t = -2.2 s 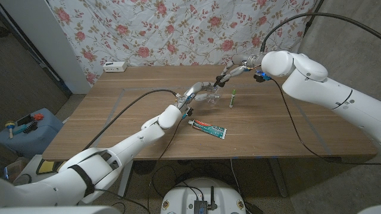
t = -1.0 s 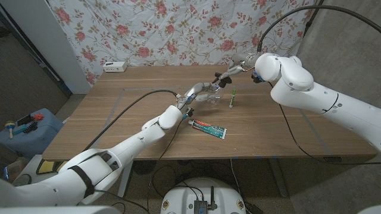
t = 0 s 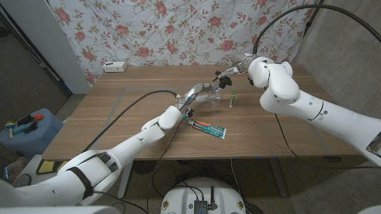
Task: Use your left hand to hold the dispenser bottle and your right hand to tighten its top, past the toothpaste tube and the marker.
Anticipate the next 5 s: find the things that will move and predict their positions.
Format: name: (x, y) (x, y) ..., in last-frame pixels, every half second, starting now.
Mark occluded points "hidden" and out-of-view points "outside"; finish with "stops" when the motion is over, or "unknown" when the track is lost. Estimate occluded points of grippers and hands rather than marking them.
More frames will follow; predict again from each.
robot's right hand: (222, 78) (223, 78) (224, 78) (226, 78) (226, 78) (226, 78) (226, 77) (225, 75) (226, 73) (229, 69) (231, 70)

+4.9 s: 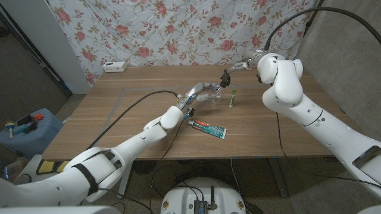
robot's right hand: (231, 70) (231, 70) (232, 70) (232, 71) (231, 71) (228, 72) (227, 74) (228, 75) (229, 77) stops

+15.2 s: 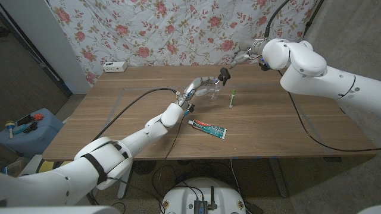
robot's right hand: (228, 64) (231, 66) (231, 67) (229, 68) (227, 70) (226, 72) stops

